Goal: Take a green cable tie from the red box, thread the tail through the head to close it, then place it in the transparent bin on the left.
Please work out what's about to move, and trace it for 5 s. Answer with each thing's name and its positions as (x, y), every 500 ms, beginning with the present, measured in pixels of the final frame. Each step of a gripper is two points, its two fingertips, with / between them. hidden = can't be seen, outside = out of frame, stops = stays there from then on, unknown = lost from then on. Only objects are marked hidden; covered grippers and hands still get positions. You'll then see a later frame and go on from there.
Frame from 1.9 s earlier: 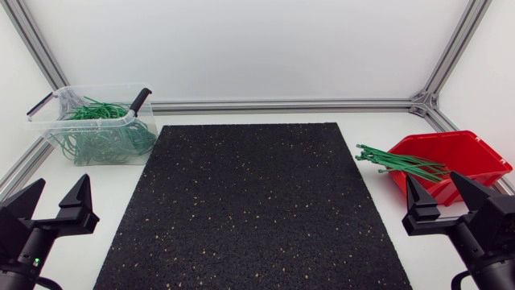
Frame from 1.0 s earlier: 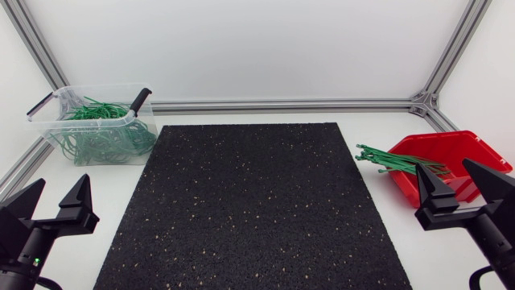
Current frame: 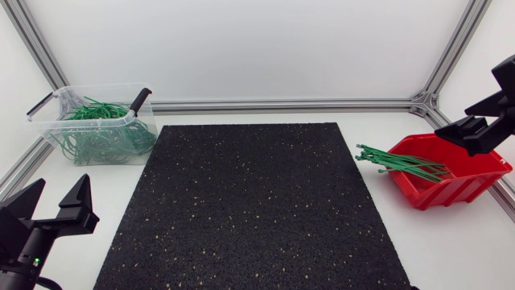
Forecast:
green cable tie: (402, 160) (402, 160) (402, 160) (402, 160) (404, 162) (412, 160) (415, 149) (386, 163) (356, 176) (323, 190) (288, 185)
robot's left gripper: (48, 175)/(95, 172) (48, 175)/(95, 172) (48, 175)/(95, 172) (48, 175)/(95, 172) (48, 175)/(95, 172) (48, 175)/(95, 172) (49, 175)/(96, 172) (49, 175)/(96, 172) (51, 175)/(98, 172) (67, 176)/(111, 176) (93, 163)/(134, 164)
robot's right gripper: (434, 140)/(467, 118) (425, 152)/(445, 124) (398, 188)/(410, 161) (393, 180)/(402, 161) (394, 170)/(396, 165) (397, 162)/(398, 161) (417, 114)/(417, 114) (387, 120)/(387, 120) (346, 133)/(346, 133) (304, 143)/(304, 143) (261, 141)/(261, 141)

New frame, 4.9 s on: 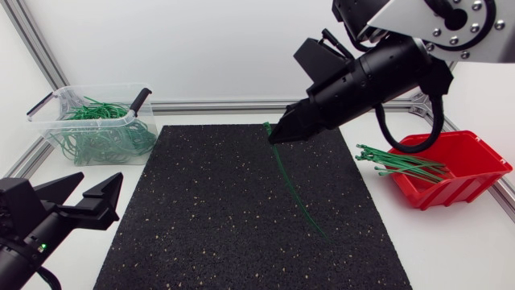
green cable tie: (292, 186) (270, 182) (251, 179) (245, 176) (238, 172) (235, 171) (233, 169) (231, 172) (216, 181) stops
robot's left gripper: (88, 168)/(129, 170) (150, 156)/(194, 164) (204, 152)/(250, 166) (213, 151)/(259, 162) (208, 145)/(250, 151) (212, 149)/(251, 156) (212, 148)/(251, 154) (223, 146)/(236, 147) (224, 148)/(225, 149) (229, 154)/(229, 154) (228, 167)/(228, 167)
robot's right gripper: (270, 144)/(270, 144) (241, 123)/(241, 123) (243, 118)/(243, 118) (235, 116)/(235, 116) (241, 121)/(241, 121) (238, 124)/(238, 124) (232, 120)/(232, 120) (232, 123)/(232, 123) (205, 132)/(233, 126) (213, 118)/(247, 112) (230, 159)/(244, 142)

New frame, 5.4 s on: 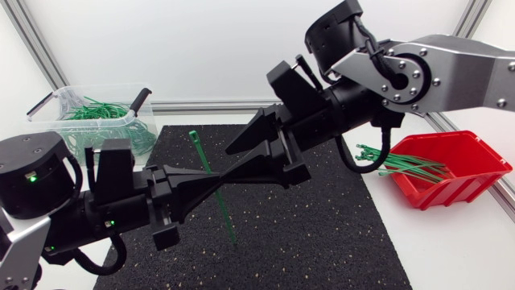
green cable tie: (216, 187) (216, 189) (212, 193) (220, 208) (238, 222) (240, 227) (232, 225) (230, 227) (230, 228) (228, 227) (225, 224)
robot's left gripper: (232, 176)/(232, 176) (233, 181)/(233, 181) (227, 181)/(227, 181) (208, 171)/(214, 179) (207, 156)/(210, 163) (221, 168)/(224, 178) (228, 169)/(230, 178) (228, 166)/(229, 170) stops
robot's right gripper: (219, 183)/(226, 154) (201, 178)/(206, 157) (199, 174)/(200, 173) (215, 166)/(215, 166) (232, 187)/(232, 187) (233, 192)/(233, 192) (227, 189)/(227, 189) (225, 191)/(225, 191) (225, 192)/(225, 192) (223, 195)/(223, 195) (220, 195)/(220, 195)

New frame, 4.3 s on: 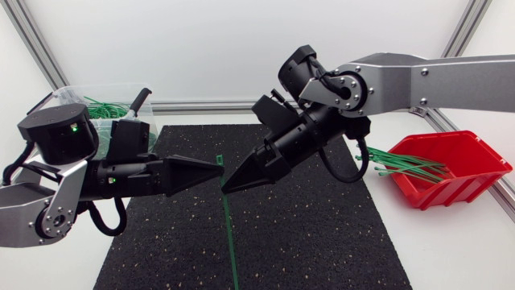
green cable tie: (229, 229) (226, 225) (223, 221) (229, 214) (233, 208) (230, 204) (225, 199) (220, 191) (220, 193) (221, 195) (224, 199)
robot's left gripper: (229, 168)/(229, 169) (229, 168)/(229, 168) (226, 163)/(226, 163) (231, 142)/(231, 142) (238, 132)/(238, 132) (232, 119)/(232, 119) (224, 115)/(224, 115) (220, 104)/(220, 104) (222, 111)/(222, 111) (224, 112)/(224, 112) (223, 117)/(223, 117)
robot's right gripper: (223, 193)/(223, 193) (220, 196)/(220, 196) (228, 196)/(235, 185) (269, 202)/(282, 171) (291, 183)/(298, 142) (285, 166)/(281, 122) (257, 195)/(241, 164) (239, 233)/(218, 213) (227, 249)/(214, 240) (223, 247)/(222, 246) (218, 250)/(218, 250)

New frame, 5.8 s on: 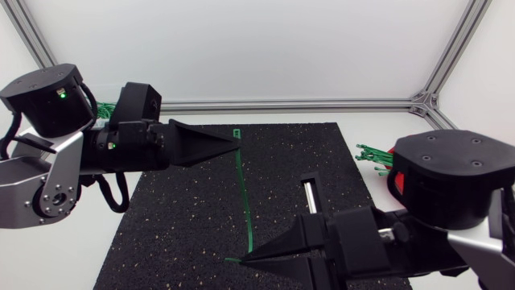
green cable tie: (245, 207) (245, 226) (229, 230) (235, 220) (241, 211) (248, 214) (255, 217) stops
robot's left gripper: (247, 142)/(247, 142) (253, 141)/(253, 141) (244, 147)/(244, 148) (247, 156)/(247, 156) (248, 155)/(248, 155) (250, 151)/(250, 151) (255, 152)/(255, 152) (253, 151)/(253, 151) (251, 148)/(251, 148) (252, 145)/(252, 146) (256, 150)/(256, 150)
robot's right gripper: (237, 263)/(237, 263) (226, 282)/(226, 282) (192, 276)/(192, 276) (191, 181)/(191, 181) (217, 177)/(217, 177) (238, 194)/(238, 194) (241, 189)/(241, 189) stops

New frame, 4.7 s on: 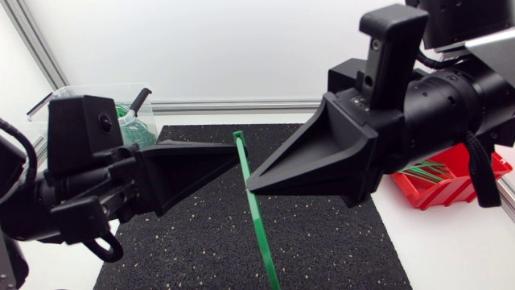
green cable tie: (257, 216) (257, 216) (256, 221) (253, 225) (251, 225) (248, 218) (253, 217) (259, 215) (197, 144) (135, 74) (91, 41)
robot's left gripper: (255, 148)/(255, 149) (257, 149)/(257, 149) (263, 165)/(264, 165) (256, 178)/(256, 178) (252, 184)/(252, 185) (246, 187)/(246, 188) (255, 188)/(255, 189) (261, 190)/(261, 191) (261, 169)/(261, 170) (146, 60)/(147, 60) (79, 44)/(80, 44)
robot's right gripper: (241, 187)/(241, 187) (242, 183)/(242, 183) (239, 176)/(239, 176) (231, 168)/(231, 168) (230, 135)/(244, 166) (230, 136)/(244, 164) (230, 160)/(236, 169) (234, 159)/(234, 159) (246, 143)/(254, 155) (261, 151)/(284, 159) (269, 160)/(293, 165)

